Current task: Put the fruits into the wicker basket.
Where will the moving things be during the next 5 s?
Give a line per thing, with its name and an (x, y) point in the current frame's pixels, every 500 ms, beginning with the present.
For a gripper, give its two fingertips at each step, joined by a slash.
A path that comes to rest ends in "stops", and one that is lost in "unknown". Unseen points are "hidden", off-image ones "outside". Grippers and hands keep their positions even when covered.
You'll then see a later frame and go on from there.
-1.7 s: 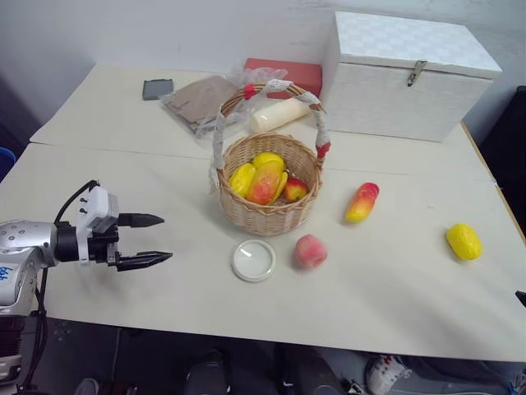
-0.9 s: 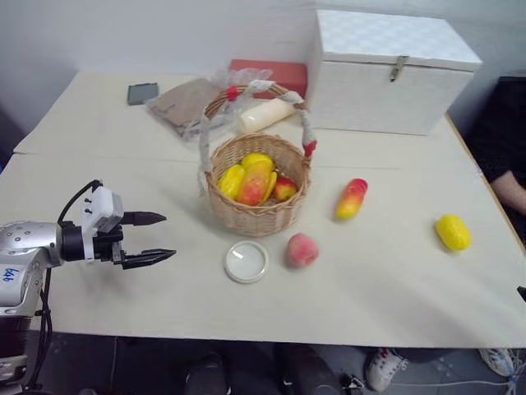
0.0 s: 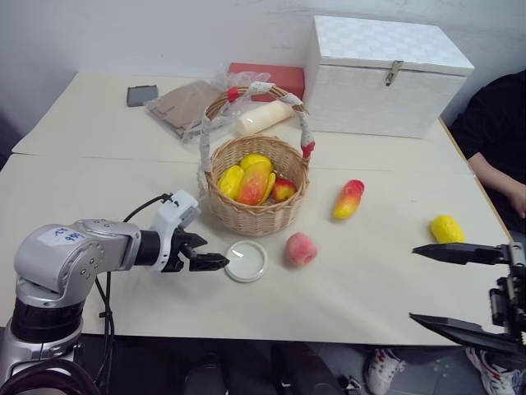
white round lid: (246, 261) (250, 258) (240, 255) (188, 252) (131, 242) (104, 234) (97, 236) stops
pink peach: (301, 249) (309, 251) (312, 252) (309, 251) (307, 252) (308, 255) (305, 253) (301, 250) (303, 223) (288, 175) (267, 187)
red and yellow mango: (348, 199) (359, 203) (363, 205) (359, 203) (357, 202) (358, 204) (356, 200) (351, 195) stops
yellow lemon: (448, 233) (459, 240) (463, 244) (459, 240) (458, 240) (459, 242) (457, 237) (453, 230) (450, 227) hidden (451, 228)
wicker basket: (258, 174) (268, 174) (273, 174) (268, 174) (265, 174) (265, 175) (262, 173) (257, 170) stops
left gripper: (208, 243)/(230, 262) (226, 244)/(237, 253) (227, 244)/(231, 248) (172, 242)/(175, 246) (114, 236)/(118, 240) (97, 190)/(114, 201) (163, 189)/(173, 222) (225, 215)/(221, 266) (224, 198)/(222, 249) (221, 167)/(224, 217) (232, 158)/(241, 206)
right gripper: (412, 250)/(408, 314) (382, 247)/(380, 310) (368, 242)/(365, 305) (382, 233)/(379, 298) (394, 226)/(392, 291) (399, 234)/(398, 297) (346, 232)/(340, 281) (292, 228)/(283, 260) (299, 207)/(287, 234) (287, 153)/(269, 183) (324, 161)/(299, 183)

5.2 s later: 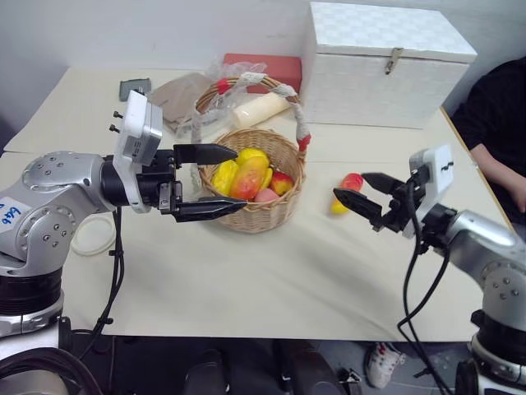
white round lid: (92, 235) (89, 238) (87, 239) (88, 239) (95, 235) stops
red and yellow mango: (346, 193) (343, 192) (337, 186) (302, 189) (275, 188) (248, 187) (248, 186) stops
yellow lemon: (448, 226) (443, 223) hidden hidden hidden (453, 230) (453, 229) (402, 210) (338, 186) (274, 162) (270, 170)
left gripper: (238, 155)/(248, 203) (248, 157)/(255, 207) (230, 154)/(239, 201) (222, 154)/(233, 199) (241, 163)/(250, 210) (260, 171)/(267, 221) (280, 163)/(284, 215) (264, 157)/(271, 207) (241, 151)/(251, 199) (218, 146)/(232, 190) (222, 139)/(237, 185)
right gripper: (361, 174)/(333, 190) (355, 189)/(334, 187) (344, 182)/(325, 186) (326, 184)/(306, 197) (388, 199)/(363, 209) (450, 215)/(420, 222) (461, 219)/(438, 220) (407, 197)/(388, 201) (343, 173)/(326, 182) (279, 149)/(263, 163) (298, 142)/(278, 157)

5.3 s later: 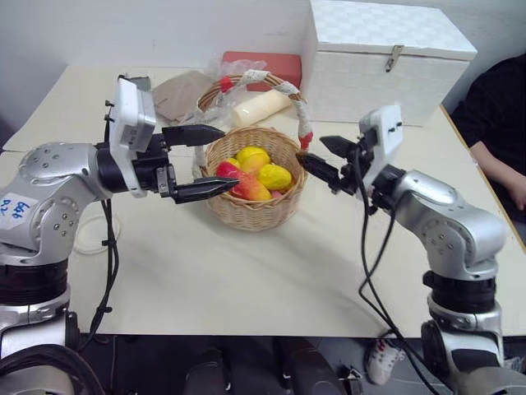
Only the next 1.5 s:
red and yellow mango: (242, 183) (282, 180) (333, 177) (372, 174)
yellow lemon: (275, 177) (320, 183) (378, 191) (419, 200)
wicker basket: (255, 165) (304, 167) (366, 169) (408, 173)
left gripper: (225, 134)/(240, 181) (237, 134)/(250, 178) (249, 135)/(261, 177) (258, 134)/(269, 177)
right gripper: (319, 138)/(296, 156) (364, 136)/(342, 147) (431, 143)/(412, 149) (478, 156)/(464, 159)

